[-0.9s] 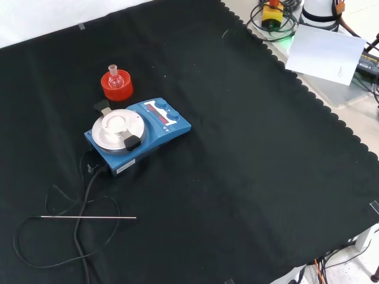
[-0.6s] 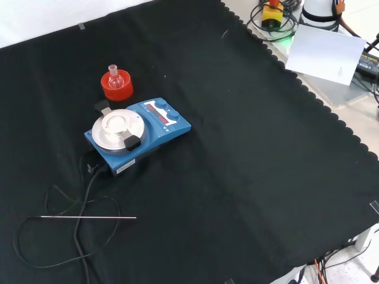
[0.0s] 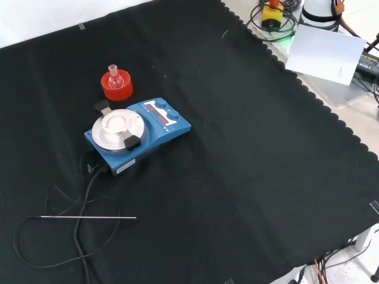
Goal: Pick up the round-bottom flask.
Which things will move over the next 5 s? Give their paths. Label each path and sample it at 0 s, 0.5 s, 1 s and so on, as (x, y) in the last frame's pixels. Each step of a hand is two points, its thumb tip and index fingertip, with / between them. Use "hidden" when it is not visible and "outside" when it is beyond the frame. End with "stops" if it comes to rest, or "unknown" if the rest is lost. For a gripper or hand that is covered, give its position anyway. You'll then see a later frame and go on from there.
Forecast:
white robot hand: outside outside outside (142, 6)/(111, 0) (130, 9)/(98, 0) (122, 27)/(93, 16) (120, 51)/(94, 42) (121, 63)/(95, 52) (122, 70)/(95, 60) (122, 72)/(103, 65) (121, 74)/(105, 66)

